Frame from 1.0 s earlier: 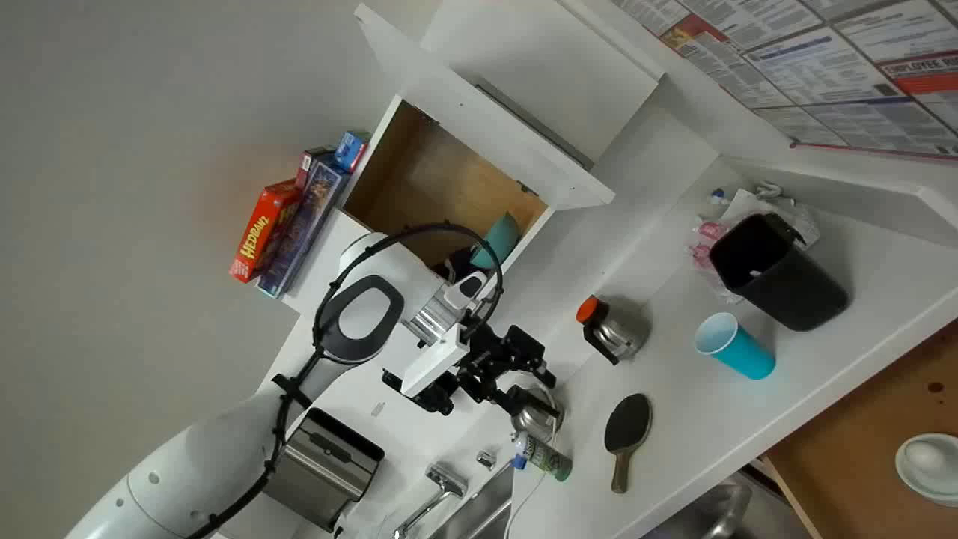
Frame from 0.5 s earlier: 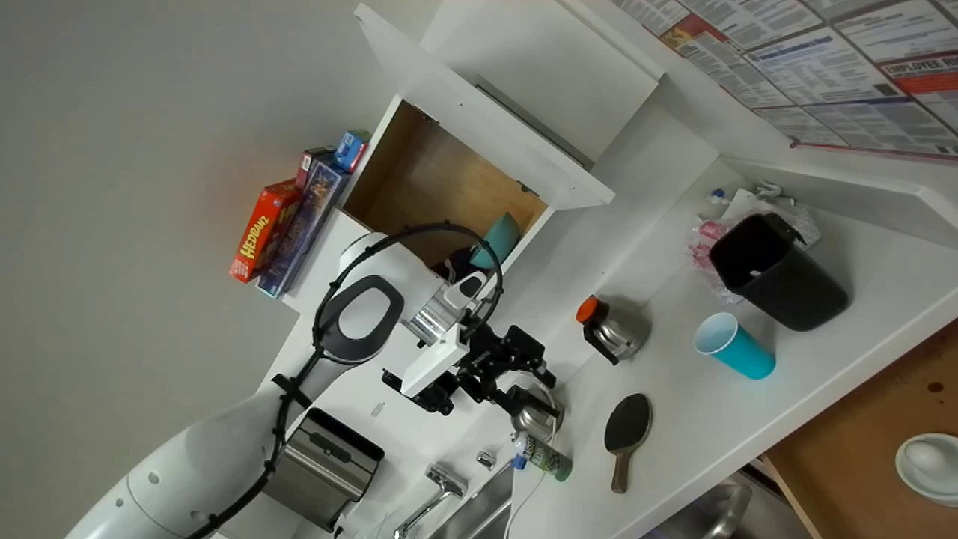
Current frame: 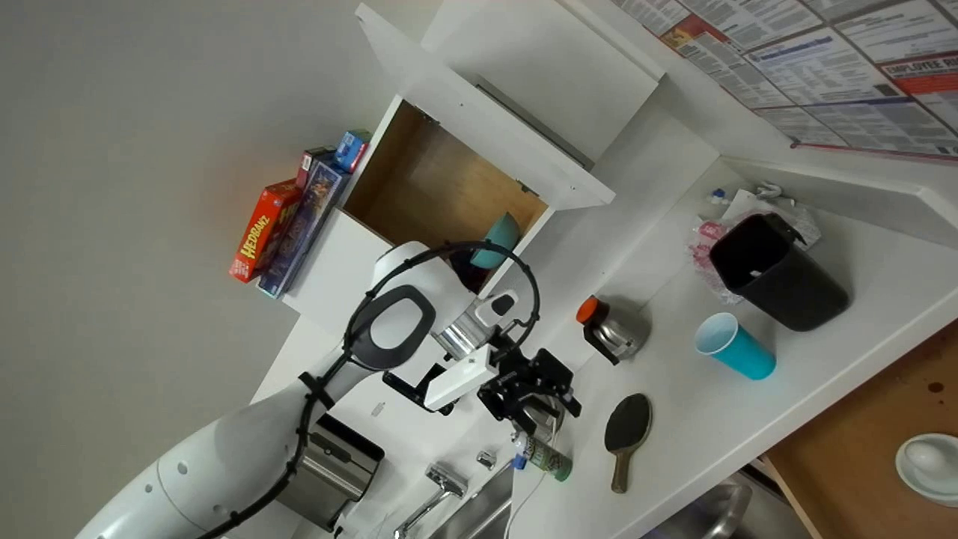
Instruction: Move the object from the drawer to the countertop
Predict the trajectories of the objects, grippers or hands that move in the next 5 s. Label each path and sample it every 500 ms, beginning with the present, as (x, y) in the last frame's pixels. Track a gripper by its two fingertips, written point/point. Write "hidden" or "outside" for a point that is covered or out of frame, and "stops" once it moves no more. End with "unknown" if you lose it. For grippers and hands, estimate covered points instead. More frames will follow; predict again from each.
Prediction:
gripper: (576, 409)/(534, 428) (620, 454)/(573, 463) (619, 453)/(573, 462) (692, 428)/(641, 440) (818, 439)/(755, 441) (835, 439)/(771, 440) (897, 440)/(828, 455) (948, 433)/(879, 463) (921, 427)/(854, 452) (946, 440)/(876, 461) (957, 433)/(889, 455)

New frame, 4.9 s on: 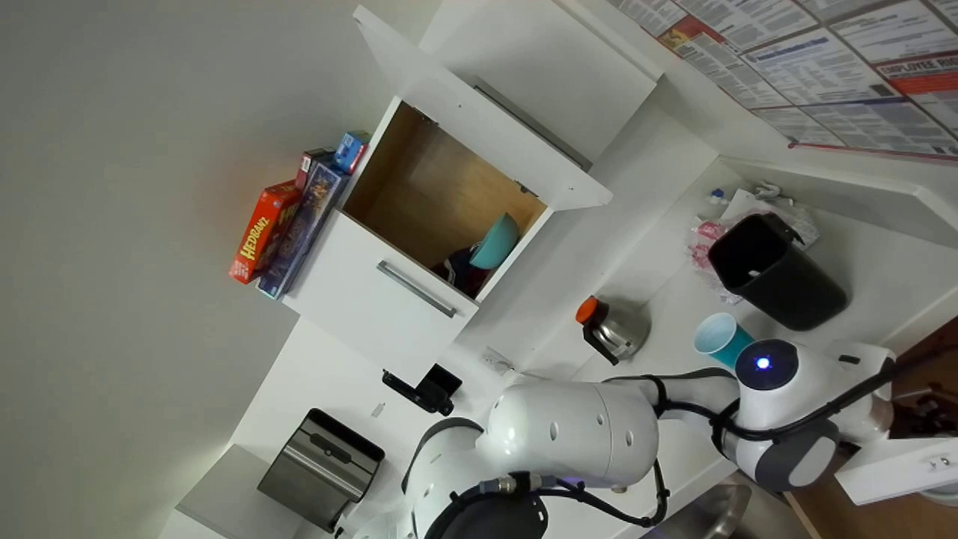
white round holder with upright handle: (931, 466) (931, 466) (935, 467) (924, 463) (878, 444) (799, 426) (718, 406) (682, 399) (681, 377) (670, 369) (673, 369)
gripper: outside/(890, 457) (954, 433)/(891, 454) (955, 446)/(922, 455) (933, 437)/(901, 445) (892, 427)/(862, 435) (807, 405)/(785, 418) (718, 389)/(702, 402) (682, 385)/(669, 398) (681, 364)/(669, 377) (669, 356)/(659, 369) (668, 346)/(648, 373)

